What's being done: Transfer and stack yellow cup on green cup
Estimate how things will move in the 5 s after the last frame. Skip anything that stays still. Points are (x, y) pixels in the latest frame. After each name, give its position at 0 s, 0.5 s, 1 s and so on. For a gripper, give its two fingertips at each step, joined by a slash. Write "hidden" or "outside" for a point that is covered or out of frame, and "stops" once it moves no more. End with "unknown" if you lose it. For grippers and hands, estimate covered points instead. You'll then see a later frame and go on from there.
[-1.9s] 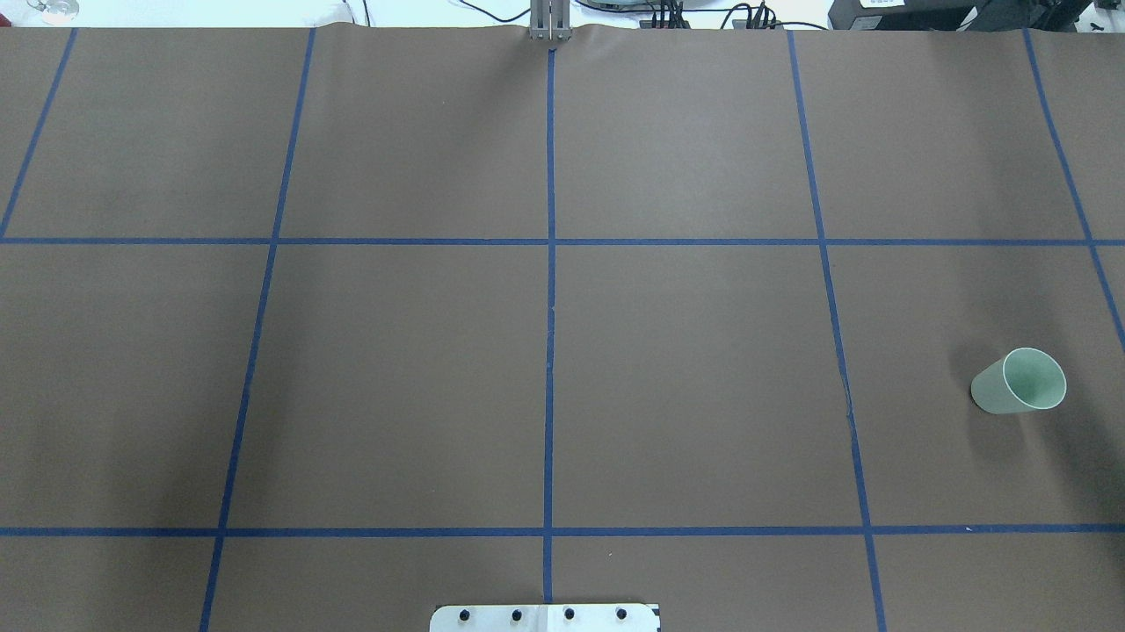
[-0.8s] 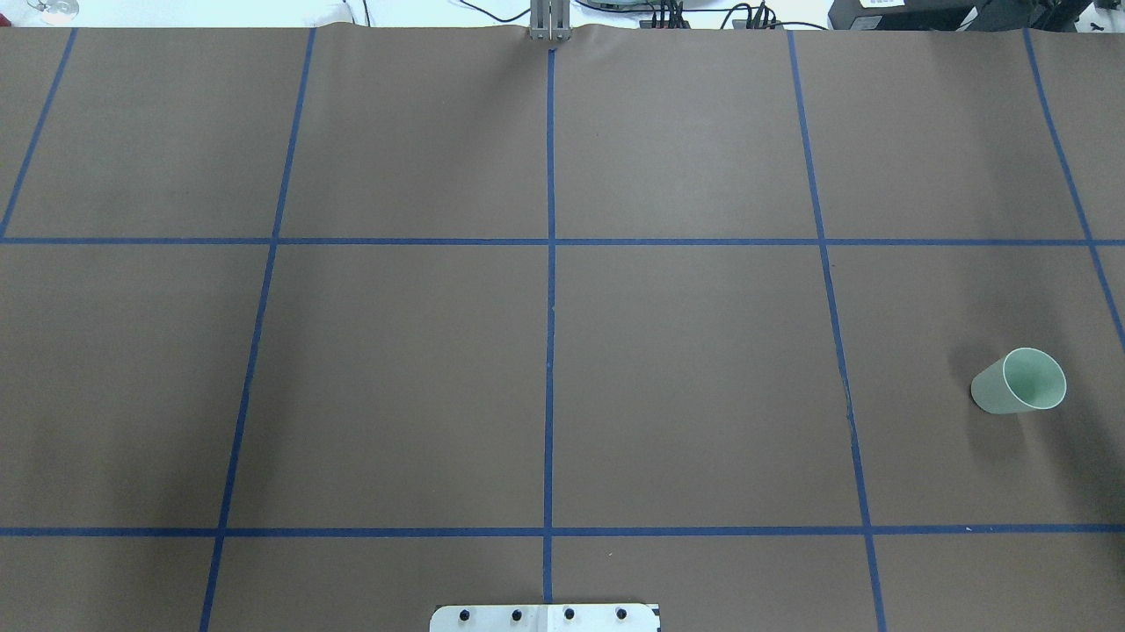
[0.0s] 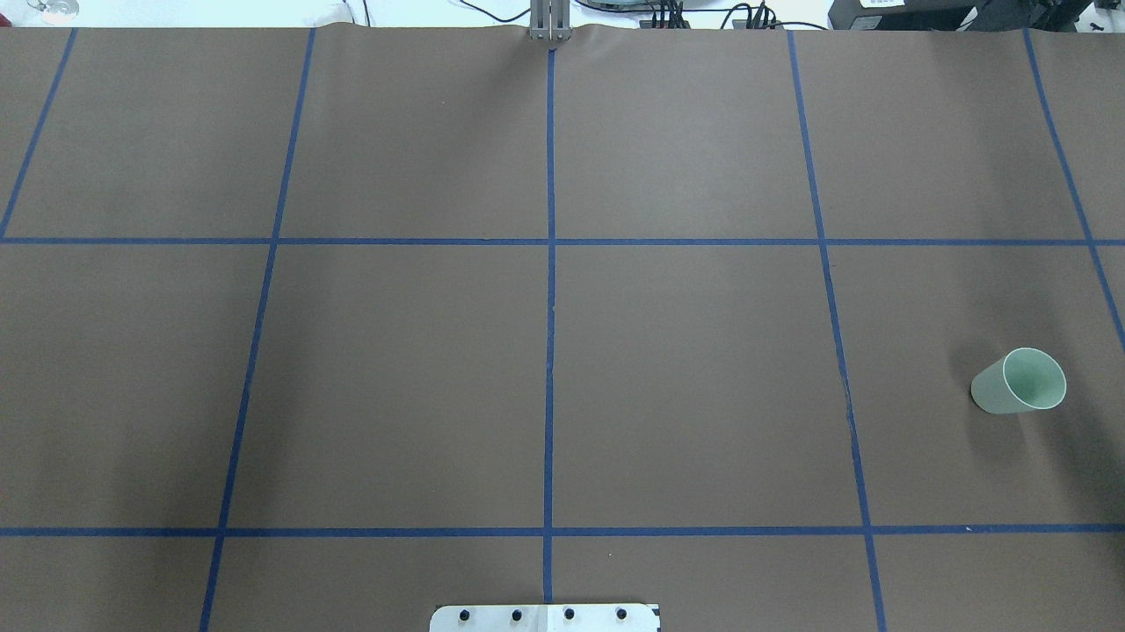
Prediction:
robot's right gripper: outside outside outside outside outside outside outside outside (1119, 288)/outside (1114, 292)/outside outside

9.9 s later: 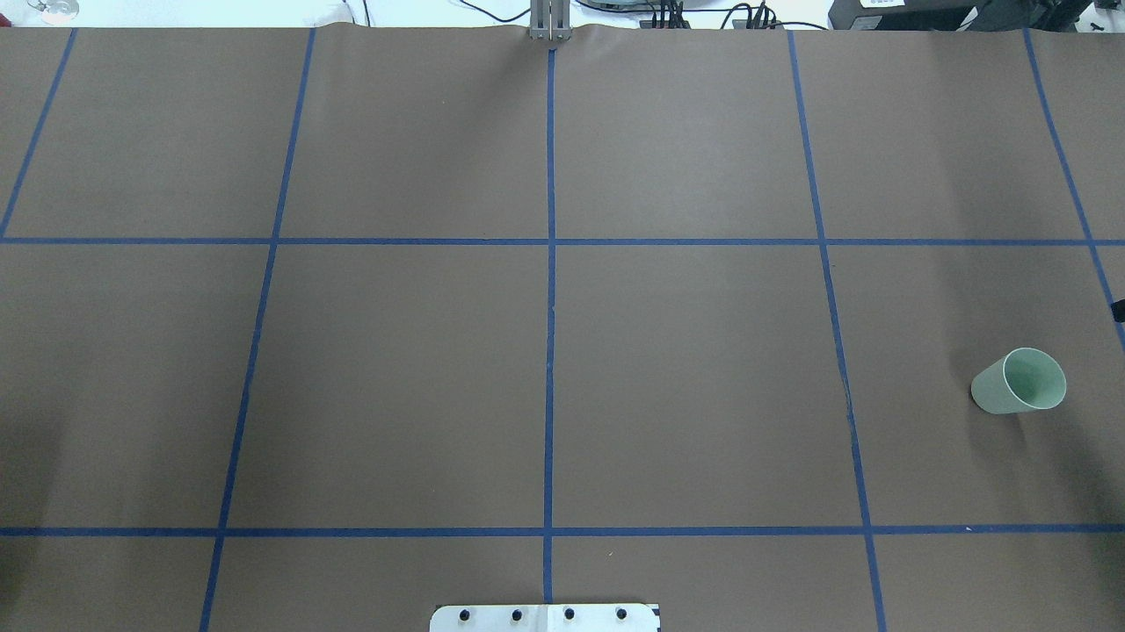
yellow cup: hidden hidden (58, 130) (138, 100) (346, 116) (506, 139) (524, 148) (528, 154) (546, 178) (564, 203) (580, 225)
robot's left gripper: outside outside (24, 176)/(65, 156) (200, 105)/(238, 95) (391, 128)/(430, 135) (503, 151)/(539, 169) (520, 160)/(556, 179) (530, 161)/(563, 193) (552, 201)/(583, 239) (565, 219)/(597, 258) (569, 212)/(602, 251)
robot's right gripper: (1119, 315)/outside (1108, 299)/outside (1081, 262)/outside (1062, 243)/(1123, 246) (982, 195)/(1043, 200) (868, 166)/(931, 176) (758, 164)/(825, 182) (674, 168)/(742, 190) (602, 160)/(670, 190) (584, 192)/(652, 221) (592, 216)/(658, 244)

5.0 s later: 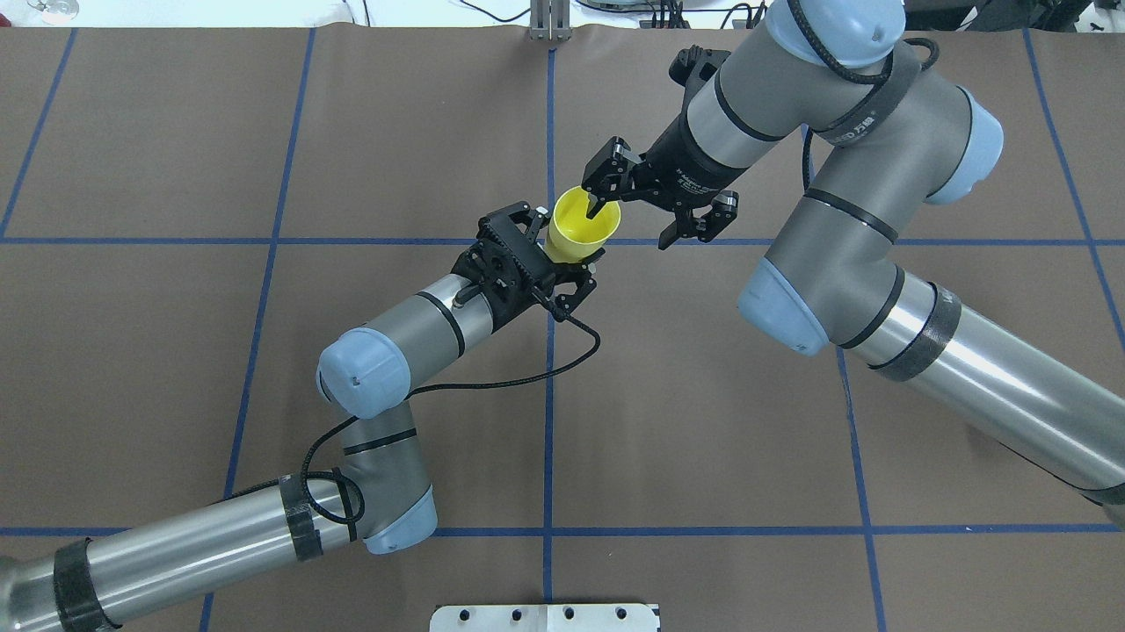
yellow cup: (580, 225) (584, 222) (589, 224) (596, 229) (623, 201) (707, 174) (894, 194) (1027, 267) (1064, 311) (1064, 328) (1065, 346)
robot's left gripper: (568, 213)/(601, 252) (574, 209)/(607, 248) (578, 212)/(612, 252) (585, 215)/(620, 257) (576, 206)/(624, 262) (569, 200)/(619, 256) (536, 180)/(588, 232) (478, 158)/(534, 204) stops
robot's right gripper: (591, 215)/(657, 243) (597, 221)/(658, 247) (602, 226)/(645, 244) (601, 226)/(639, 241) (632, 214)/(635, 215) (736, 173)/(739, 175) (922, 202)/(925, 204) (1071, 279)/(1074, 280) (1097, 316)/(1101, 317) (1086, 336)/(1089, 336) (1099, 350)/(1102, 351)

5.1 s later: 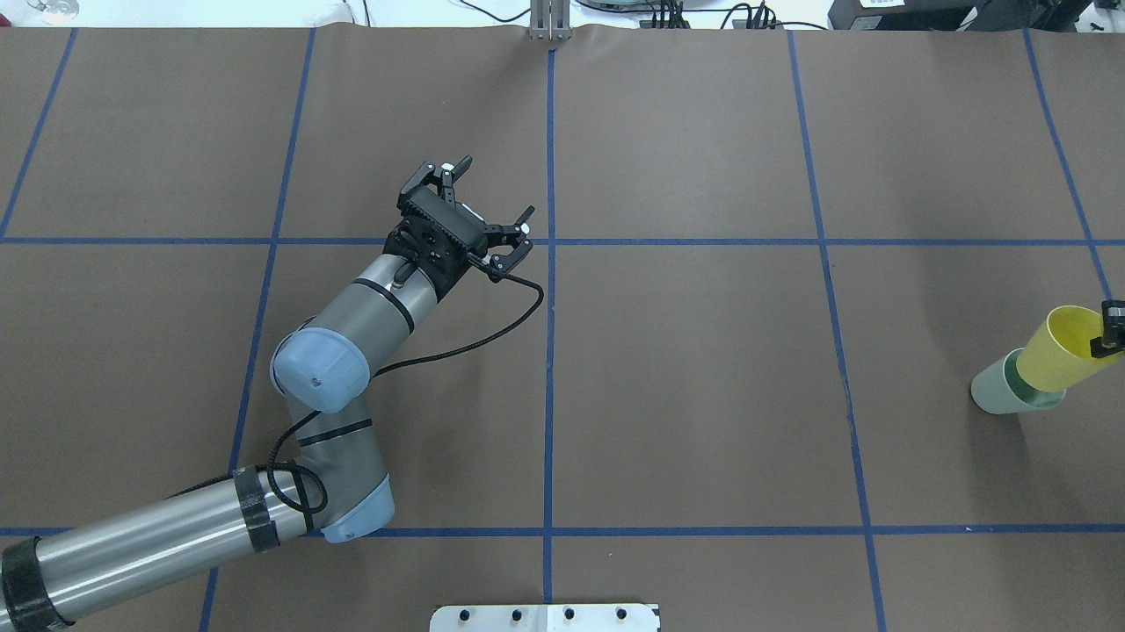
yellow cup: (1065, 349) (1046, 364) (1028, 377) stops
robot's left gripper: (475, 164)/(531, 209) (476, 166)/(532, 211) (473, 167)/(530, 209) (416, 136)/(474, 168) (302, 102)/(361, 125) (128, 92)/(195, 102) outside outside outside outside outside
robot's right gripper: (1100, 351)/(1103, 352) (1093, 353)/(1097, 353) (1075, 353)/(1110, 359) (1078, 343)/outside (1106, 286)/outside outside outside outside outside outside outside

